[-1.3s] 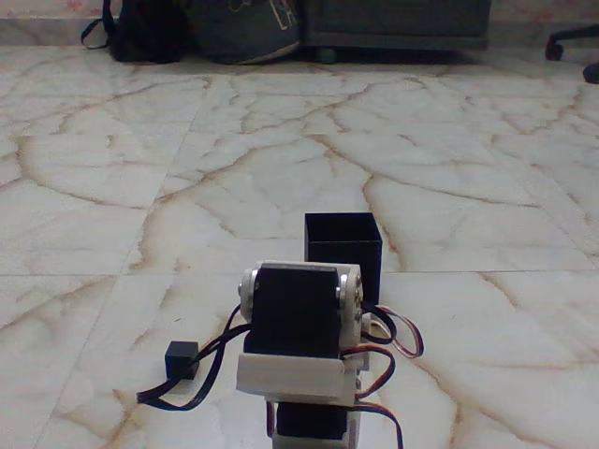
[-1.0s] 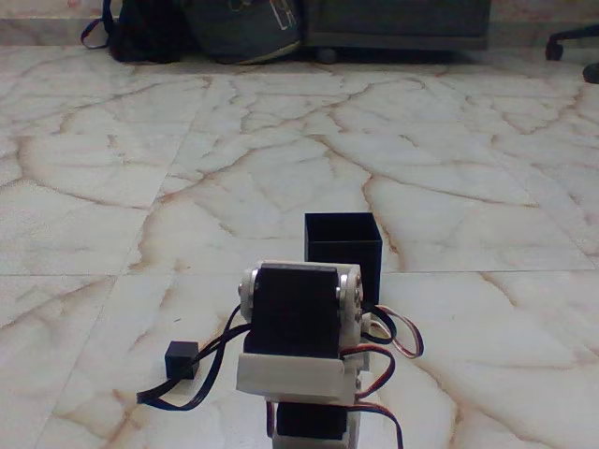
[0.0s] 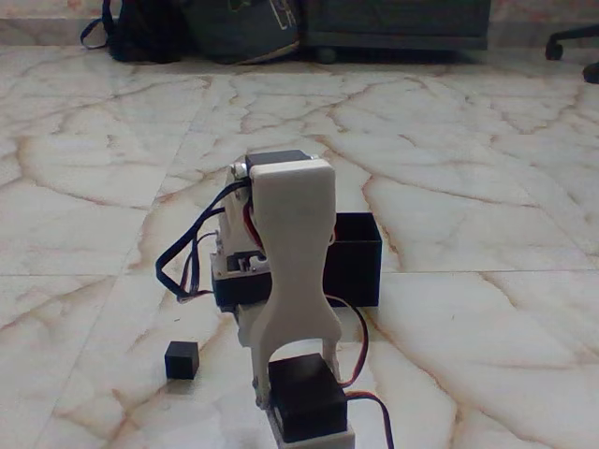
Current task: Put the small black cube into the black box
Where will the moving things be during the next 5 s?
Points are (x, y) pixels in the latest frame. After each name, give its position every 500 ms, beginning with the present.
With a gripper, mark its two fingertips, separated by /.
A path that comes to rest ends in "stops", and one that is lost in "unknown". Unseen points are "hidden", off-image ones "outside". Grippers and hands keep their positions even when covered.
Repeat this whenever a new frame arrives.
small black cube: (183, 360) (196, 362) (209, 363) (221, 355) (227, 342) hidden hidden hidden hidden hidden hidden
gripper: (251, 374)/(249, 368) (189, 376)/(187, 370) (190, 399)/(190, 398) (231, 376)/(228, 370) (239, 343)/(238, 339) (345, 223)/(343, 220) (372, 167)/(368, 167) (358, 149)/(353, 149) (368, 195)/(368, 195) (315, 197)/(315, 197) (330, 435)/(330, 435)

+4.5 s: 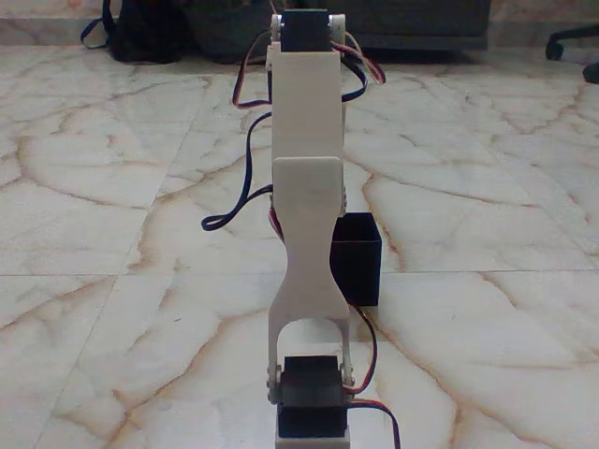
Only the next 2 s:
gripper: (315, 197)/(315, 197) (330, 435)/(330, 435) outside stops

